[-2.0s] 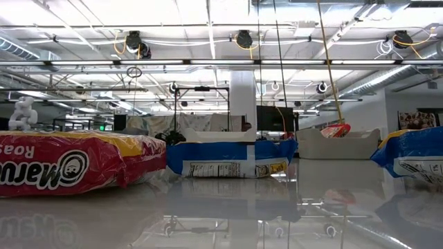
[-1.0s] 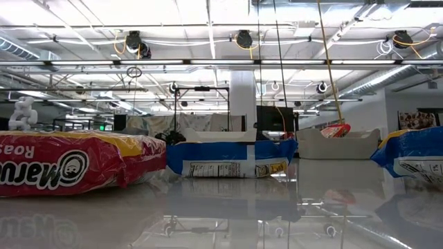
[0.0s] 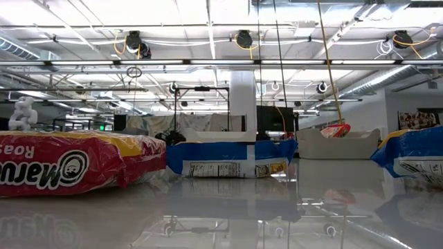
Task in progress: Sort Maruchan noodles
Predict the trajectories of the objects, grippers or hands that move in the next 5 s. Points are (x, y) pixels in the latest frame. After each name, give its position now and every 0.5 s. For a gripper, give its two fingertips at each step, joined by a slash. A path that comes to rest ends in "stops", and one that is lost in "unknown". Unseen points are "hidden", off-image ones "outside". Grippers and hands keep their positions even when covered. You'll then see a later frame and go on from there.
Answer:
red roast beef ramen packet: hidden (243, 6) (235, 17) (227, 33) (228, 31) (230, 28) (232, 24) (241, 16) hidden hidden hidden
robot's left gripper: outside outside outside (201, 10)/outside (216, 19)/outside (217, 19)/(217, 7) (218, 18)/(218, 5) outside outside outside outside
robot's right gripper: outside outside outside/(252, 8) (248, 23)/(249, 33) (248, 21)/(248, 31) (246, 27)/(247, 35) (242, 18)/(244, 29) outside outside outside outside

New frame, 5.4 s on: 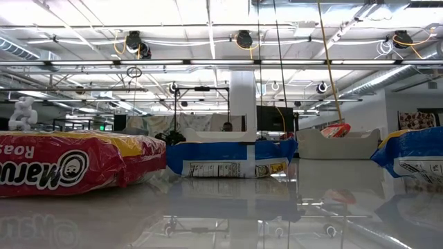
red roast beef ramen packet: hidden hidden hidden hidden hidden hidden (216, 19) (227, 63) (237, 87) (244, 104) (246, 112)
robot's right gripper: outside outside outside outside outside outside outside (230, 54)/(237, 55) (239, 79)/(246, 80) (245, 87)/(252, 88) (243, 98)/(250, 99)

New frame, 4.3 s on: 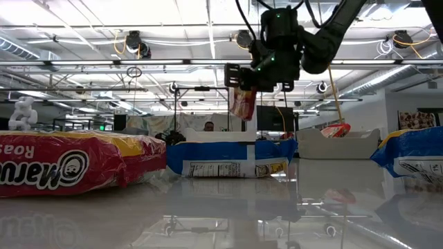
red roast beef ramen packet: (244, 101) (245, 109) (246, 117) (248, 124) (250, 128) (252, 133) stops
white plastic bin: (220, 143) (220, 143) (220, 143) (222, 143) (225, 143) (228, 143) stops
robot's left gripper: outside outside outside outside outside outside outside outside outside outside (42, 3)/outside
robot's right gripper: (244, 87)/(251, 87) (244, 95)/(250, 96) (243, 100)/(250, 100) (247, 107)/(254, 107) (249, 112)/(256, 111) (250, 113)/(259, 112) (244, 96)/(254, 95) (223, 73)/(230, 74) (217, 58)/(218, 59) (241, 15)/(237, 22) outside

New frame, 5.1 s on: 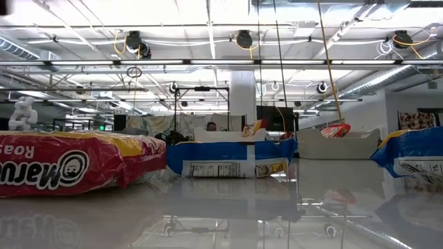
red roast beef ramen packet: (73, 163) (73, 163) (73, 163) (73, 163) (72, 165) (82, 166) hidden hidden hidden hidden (195, 21)
blue ramen packet: (231, 159) (231, 159) (231, 159) (231, 159) (231, 160) (237, 160) (244, 159) (251, 158) stops
robot's left gripper: (6, 15)/outside outside outside outside outside outside (27, 38)/(26, 38) outside outside outside outside

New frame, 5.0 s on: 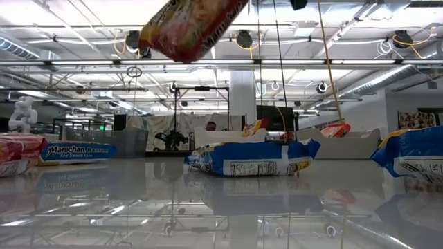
red roast beef ramen packet: (195, 21) (200, 27) (204, 32) (209, 38) (206, 40) (208, 37) (220, 34) (224, 32) (227, 50) (234, 78) (238, 96)
robot's left gripper: outside outside outside outside (211, 1)/outside outside outside (114, 14)/(122, 4) (118, 16)/(126, 5) (121, 14)/(128, 3) (130, 7)/outside
robot's right gripper: outside outside/(229, 11) outside/(222, 38) (215, 19)/(220, 36) (216, 21)/(220, 35) (215, 26)/(219, 36) (216, 32)/(223, 38) (221, 18)/(229, 21) (227, 45)/(234, 47) (233, 75)/(241, 75) (234, 94)/(242, 94)

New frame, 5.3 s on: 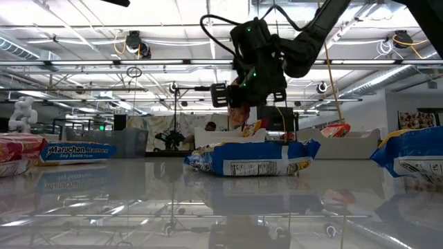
red roast beef ramen packet: (239, 105) (240, 114) (242, 120) (241, 123) (238, 124) (235, 123) (239, 119) (244, 121) (245, 123) (243, 124) (240, 124)
robot's left gripper: (131, 5)/outside (131, 5)/outside (131, 5)/outside outside outside outside (134, 1)/outside outside outside outside outside
robot's right gripper: (237, 104)/(245, 103) (238, 114)/(246, 114) (240, 116)/(248, 115) (239, 117)/(248, 116) (234, 118)/(246, 117) (232, 121)/(238, 121) (237, 104)/(244, 104) (245, 108)/(253, 109) (243, 109)/(254, 111) (240, 99)/(251, 102) (228, 86)/(239, 92)

